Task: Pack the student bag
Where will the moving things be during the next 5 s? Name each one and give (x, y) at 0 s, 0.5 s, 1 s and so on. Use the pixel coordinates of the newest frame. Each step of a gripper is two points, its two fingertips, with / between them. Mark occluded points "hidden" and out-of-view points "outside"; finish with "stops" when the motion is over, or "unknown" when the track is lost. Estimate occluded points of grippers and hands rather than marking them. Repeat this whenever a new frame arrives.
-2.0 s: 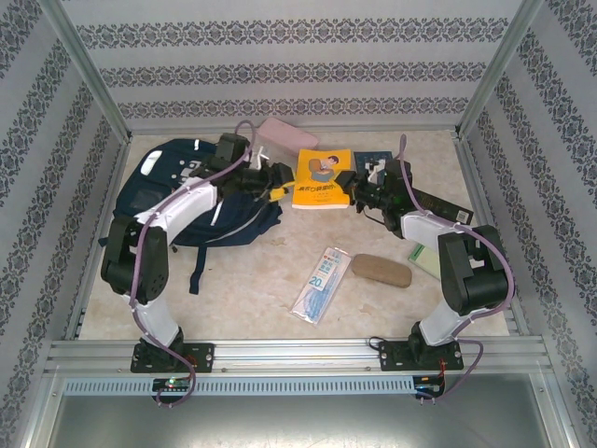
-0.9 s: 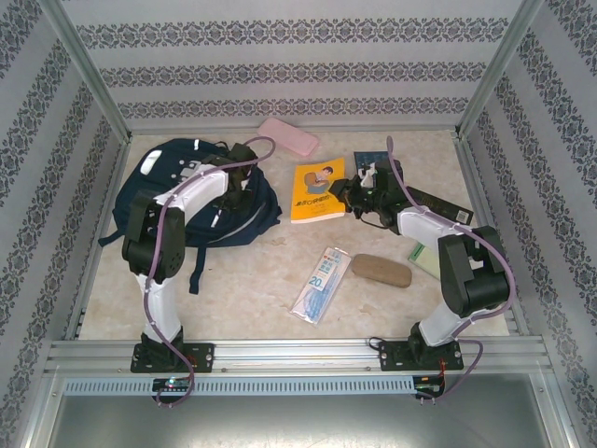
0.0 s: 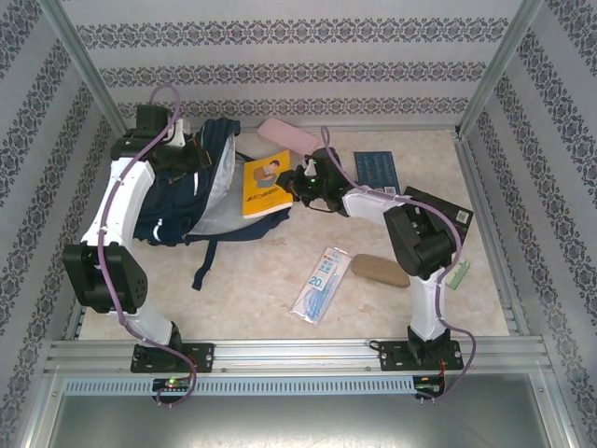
navy backpack: (207, 189) (212, 192) (222, 192) (219, 194) (215, 196) (209, 199) stops
yellow book: (268, 184) (226, 189) hidden hidden hidden hidden hidden hidden hidden hidden hidden
dark blue book: (377, 175) (377, 175) (377, 175) (377, 175) (377, 175) (377, 175) (377, 175) (357, 189) (343, 199) (335, 204) (326, 209)
robot's left gripper: (208, 163)/(208, 163) (215, 159)/(216, 159) (225, 158)/(226, 158) (227, 159)/(227, 159) (223, 173)/(223, 173) (222, 185)/(234, 180) (232, 191)/(245, 184) (231, 201)/(244, 194) (244, 205)/(257, 198) (293, 209)/(299, 206) (302, 208)/(305, 207)
robot's right gripper: (275, 183)/(277, 187) (234, 179)/(237, 182) (207, 187)/(210, 190) (223, 187)/(234, 195) (273, 180)/(284, 188) (358, 181)/(368, 188) (369, 174)/(370, 174) (352, 189)/(353, 190) (309, 219)/(310, 219) (329, 195)/(337, 199) (339, 203)/(348, 208)

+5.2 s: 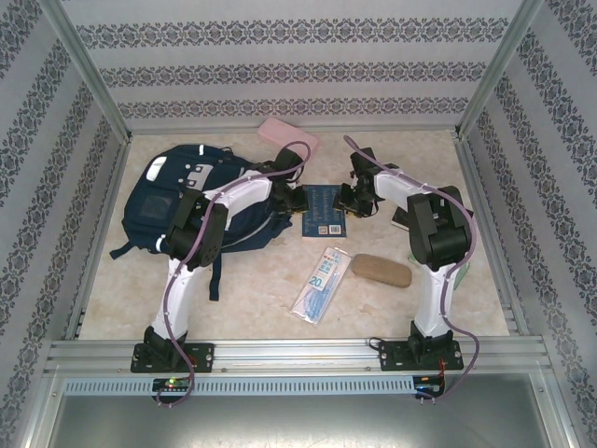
navy backpack: (207, 200) (206, 200) (204, 200) (204, 200) (204, 200) (204, 200) (204, 200) (208, 198) (221, 193) stops
dark blue book: (324, 211) (319, 206) (313, 201) (321, 203) (328, 199) (320, 193) (313, 187) (290, 187) (259, 187) hidden hidden
robot's left gripper: (300, 212)/(304, 211) (300, 214)/(303, 213) (301, 217)/(304, 217) (301, 217)/(304, 216) (286, 190)/(296, 189) (244, 198)/(260, 200) (246, 208)/(247, 208) (234, 179)/(235, 179) (227, 159)/(227, 159) stops
robot's right gripper: (337, 208)/(347, 212) (333, 204)/(340, 209) (312, 189)/(317, 192) (327, 198)/(328, 199) (335, 192)/(337, 193) (329, 183)/(331, 185) (322, 182)/(323, 184) (301, 181)/(302, 183) (269, 182)/(270, 183) (230, 178)/(231, 180) (230, 197)/(234, 202)

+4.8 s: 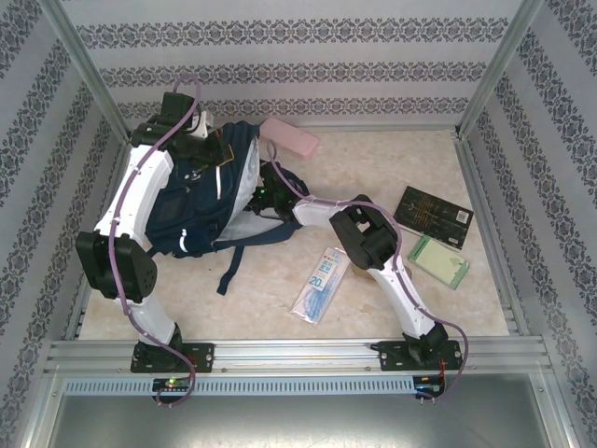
navy backpack: (222, 193) (222, 193) (222, 193) (222, 194) (221, 198) (216, 203) stops
black book: (433, 217) (433, 217) (433, 217) (433, 217) (433, 217) (433, 217) (433, 217) (404, 212) (345, 212) (336, 212) (334, 210)
robot's left gripper: (230, 157)/(230, 157) (231, 159)/(232, 159) (233, 160)/(233, 160) (231, 160)/(231, 160) (231, 168)/(231, 168) (243, 186)/(246, 185) (239, 187)/(251, 182) (240, 187)/(252, 181) (247, 188)/(259, 183) (296, 178)/(308, 175) (306, 193)/(318, 191)
robot's right gripper: (227, 191)/(230, 195) (234, 199)/(237, 201) (226, 196)/(228, 197) (217, 197)/(224, 202) (261, 201)/(270, 207) (354, 192)/(364, 200) (396, 201)/(407, 209) (356, 200)/(367, 207) (296, 220)/(308, 224) (336, 215)/(347, 222) (337, 218)/(349, 227)

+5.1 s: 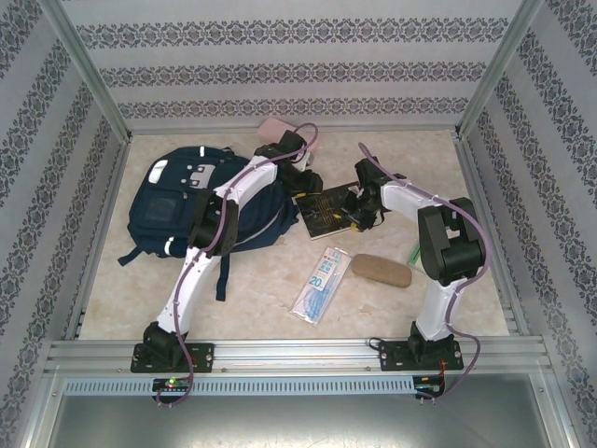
black book: (334, 210) (334, 208) (339, 212) (338, 212) (337, 212) (334, 207) (332, 204) (333, 197) (334, 181) (335, 168) (336, 160)
robot's left gripper: (307, 194)/(319, 193) (309, 222)/(321, 219) (311, 211)/(323, 208) (312, 210)/(324, 207) (313, 210)/(324, 205) (317, 191)/(323, 182) (315, 195)/(323, 188) (321, 203)/(323, 201) (323, 174)/(325, 172) (321, 162)/(322, 159) (322, 155)/(323, 152)
robot's right gripper: (338, 216)/(350, 225) (348, 198)/(360, 206) (355, 204)/(370, 210) (354, 210)/(368, 215) (347, 210)/(361, 215) (345, 209)/(358, 214) (341, 210)/(355, 216) (340, 210)/(354, 216) (342, 177)/(353, 191) (342, 160)/(349, 183) (342, 151)/(343, 174)

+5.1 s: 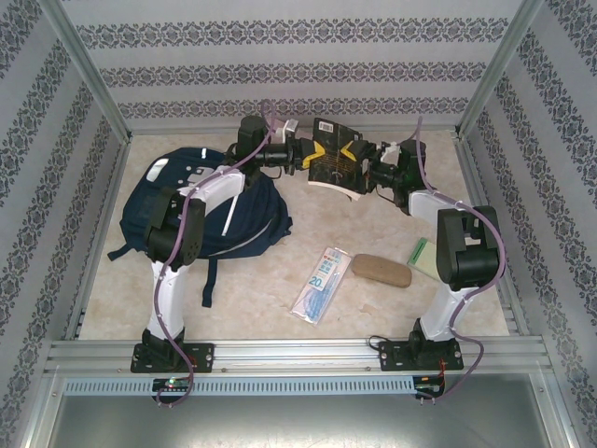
navy backpack: (205, 203) (205, 203) (205, 203) (205, 203) (205, 203) (209, 202) (215, 198) (220, 195) stops
black book: (336, 159) (328, 159) (326, 167) (317, 176) (311, 180) (293, 181) (260, 183) (233, 185) hidden hidden hidden
robot's left gripper: (321, 155)/(322, 152) (311, 160)/(312, 158) (303, 169)/(308, 161) (243, 184)/(258, 183) (246, 209)/(259, 214) (241, 193)/(241, 193) (220, 161)/(220, 161) (227, 154)/(227, 154) stops
robot's right gripper: (342, 150)/(343, 173) (346, 153)/(346, 161) (344, 158)/(344, 161) (333, 169)/(333, 172) (327, 172)/(328, 175) (315, 174)/(316, 177) (279, 179)/(280, 182) (238, 179)/(239, 182) (229, 186)/(236, 194) (229, 192)/(230, 193) (222, 190)/(232, 199)

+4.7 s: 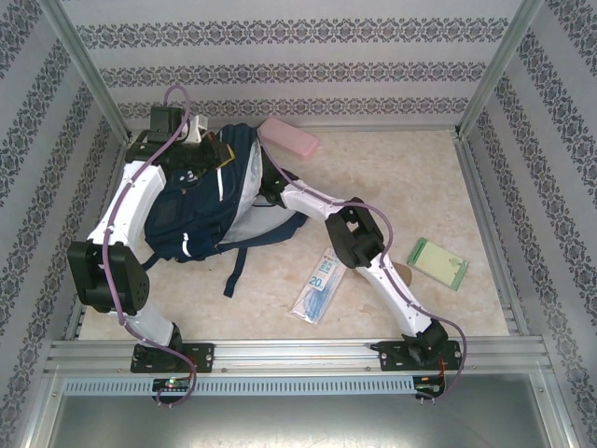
light green notebook: (438, 262) (438, 262) (435, 261) (430, 259) (423, 253) (372, 222) (352, 216) (352, 216) (348, 216) (347, 216) (354, 210)
robot's left gripper: (232, 156)/(232, 156) (230, 159)/(231, 158) (250, 182)/(251, 182) (248, 190)/(262, 186) (247, 187)/(261, 182) (253, 187)/(267, 182) (302, 201)/(316, 197) (322, 209)/(336, 206) (322, 216)/(336, 212) (324, 216)/(337, 211) (330, 205)/(338, 198)
robot's right gripper: (217, 189)/(221, 192) (244, 187)/(257, 197) (329, 193)/(344, 205) (408, 230)/(424, 248) (389, 225)/(405, 242) (329, 197)/(345, 211) (351, 198)/(369, 210) (362, 212)/(379, 222) (361, 216)/(372, 221) stops

